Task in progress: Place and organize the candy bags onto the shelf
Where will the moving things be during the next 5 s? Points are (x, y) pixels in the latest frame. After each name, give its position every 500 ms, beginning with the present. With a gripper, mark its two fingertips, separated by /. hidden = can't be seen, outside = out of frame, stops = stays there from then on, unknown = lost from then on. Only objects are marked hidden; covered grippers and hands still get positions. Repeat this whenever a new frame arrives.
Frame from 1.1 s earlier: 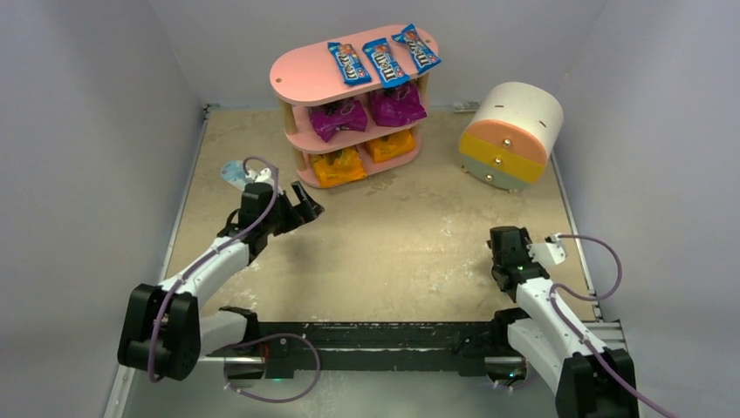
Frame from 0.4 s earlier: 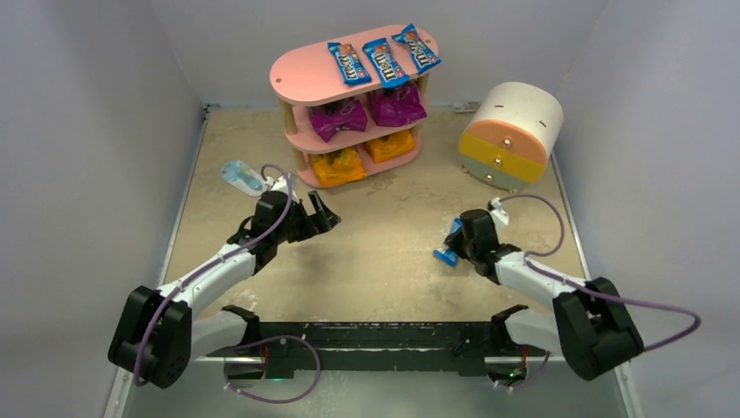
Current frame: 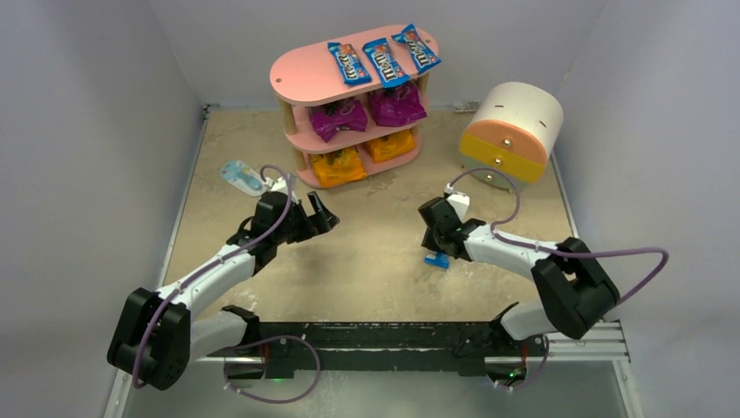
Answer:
blue M&M's candy bag: (439, 246) (423, 230) (396, 246) (376, 269) (373, 271) (378, 253) (378, 221) (373, 189) (370, 179) (369, 201) (372, 241)
robot's left gripper: (311, 228)/(337, 219) (314, 224)/(340, 219) (347, 213)/(357, 235) (356, 248)/(347, 292) (372, 261)/(368, 277) (374, 261)/(374, 266) (371, 216)/(373, 219) (364, 186)/(366, 187) (363, 183)/(364, 185) (332, 178)/(355, 193) (363, 225)/(371, 241)
robot's right gripper: (429, 240)/(437, 243) (429, 241)/(430, 241) (384, 245)/(385, 245) (376, 273)/(376, 272) (376, 274)/(376, 273) (379, 262)/(386, 252) (404, 223)/(427, 205) (386, 203)/(397, 196) (387, 176)/(389, 174) (385, 179)/(385, 179) (376, 234)/(377, 233)

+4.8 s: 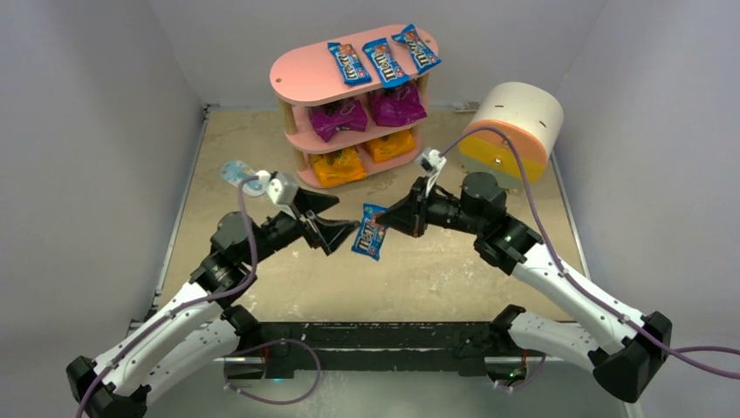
blue M&M's candy bag: (371, 231) (373, 250) (369, 230) (356, 186) (354, 183) (351, 179) (339, 153) (316, 86) (309, 63) (319, 71) (320, 72)
robot's left gripper: (340, 198)/(360, 221) (370, 235)/(370, 237) (363, 216)/(363, 216) (344, 174)/(344, 174) (340, 172)/(340, 172) (335, 169)/(335, 170) (306, 168)/(328, 167) (243, 212)/(270, 194) (233, 223)/(261, 203) stops
robot's right gripper: (378, 216)/(379, 215) (376, 236)/(377, 235) (381, 232)/(398, 208) (378, 222)/(396, 207) (365, 210)/(373, 195) (367, 199)/(369, 193) (361, 169)/(362, 168) (330, 98)/(331, 98) (320, 81)/(321, 81) (318, 80)/(328, 82) (319, 76)/(339, 79)

